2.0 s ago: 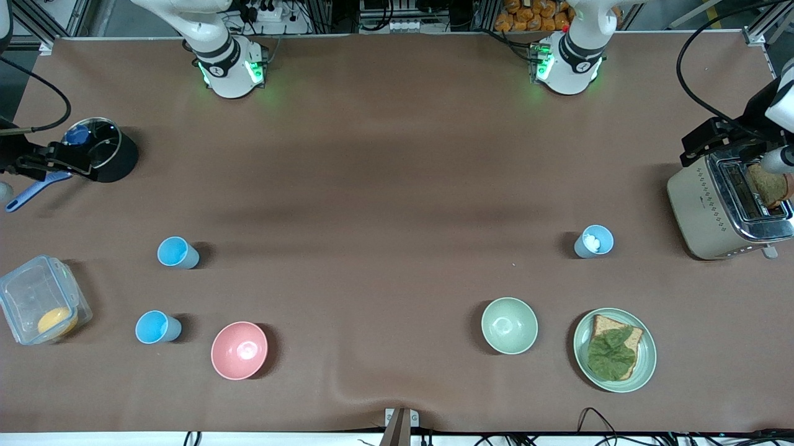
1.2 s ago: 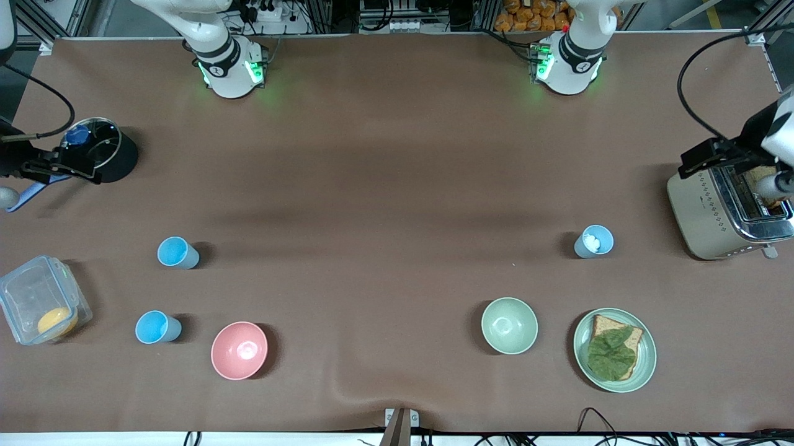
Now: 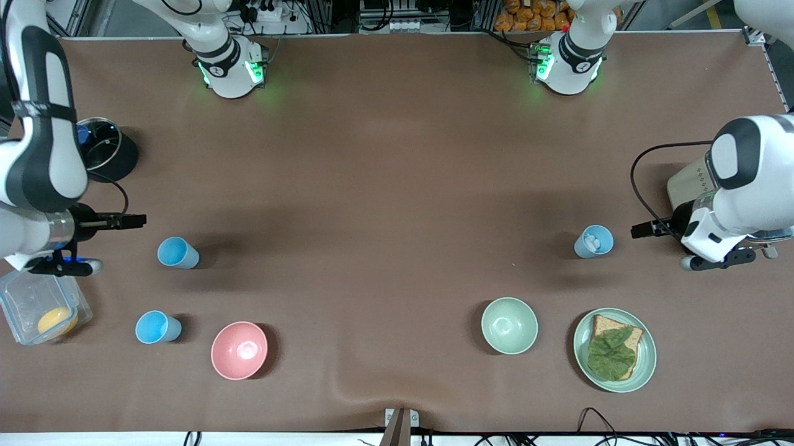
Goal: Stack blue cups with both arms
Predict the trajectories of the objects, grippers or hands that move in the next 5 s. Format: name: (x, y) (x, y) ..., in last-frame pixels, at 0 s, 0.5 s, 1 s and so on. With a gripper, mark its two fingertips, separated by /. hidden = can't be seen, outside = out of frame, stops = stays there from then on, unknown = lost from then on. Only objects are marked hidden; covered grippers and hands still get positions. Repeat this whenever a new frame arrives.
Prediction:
blue cup: (177, 253) (177, 253) (177, 253) (177, 253) (177, 253) (177, 253) (175, 253) (165, 254) (181, 256) (215, 251) (251, 231)
pale blue cup with white contents: (594, 242) (594, 242) (594, 242) (594, 242) (590, 241) (569, 235) (512, 222) (466, 215) (437, 216) (421, 217) (413, 215)
robot's left gripper: (635, 235)/(671, 228) (614, 238)/(646, 233) (601, 237)/(628, 234) (595, 238)/(618, 236) (604, 238)/(605, 238) (586, 234)/(587, 234) (527, 218)/(528, 218) (476, 210)/(477, 210) (444, 210)/(445, 209) (431, 215)/(432, 214) (414, 212)/(415, 211)
robot's right gripper: (106, 217)/(144, 219) (116, 239)/(154, 240) (131, 255)/(167, 253) (139, 258)/(172, 254) (150, 258)/(182, 254) (163, 257)/(175, 256) (168, 257)/(169, 257) (153, 259)/(154, 258) (162, 261)/(163, 260) (212, 253)/(213, 253) (236, 231)/(237, 232)

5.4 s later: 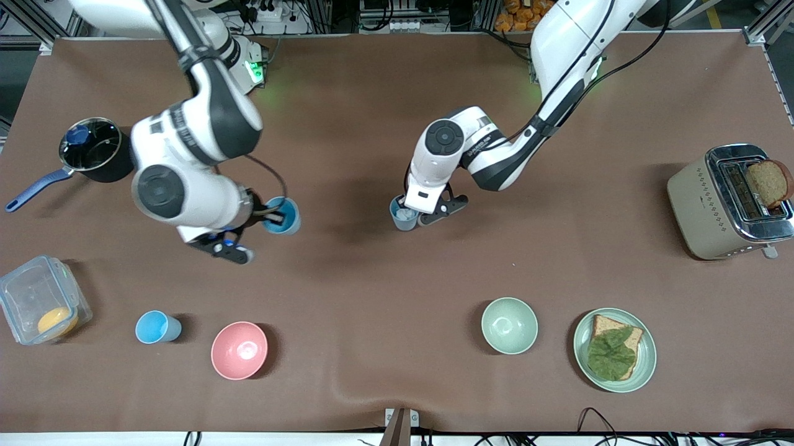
blue cup: (282, 216) (308, 210) (341, 208) (368, 209) (388, 208) (402, 204) (406, 203) stops
robot's left gripper: (414, 206)/(415, 206) (412, 209)/(430, 199) (410, 217)/(440, 200) (462, 234)/(498, 217) (545, 245)/(587, 233) (604, 247)/(651, 240) (625, 244)/(673, 239) (640, 232)/(692, 228) (646, 217)/(697, 213) (649, 199)/(701, 195) (650, 185)/(702, 180)
robot's right gripper: (270, 214)/(271, 215) (299, 206)/(300, 206) (338, 202)/(339, 203) (361, 204)/(362, 205) (377, 202)/(378, 203) (392, 195)/(393, 196) (398, 194)/(399, 195) (397, 188)/(406, 196) (368, 193)/(395, 216) (263, 223)/(297, 237) (178, 231)/(217, 233)

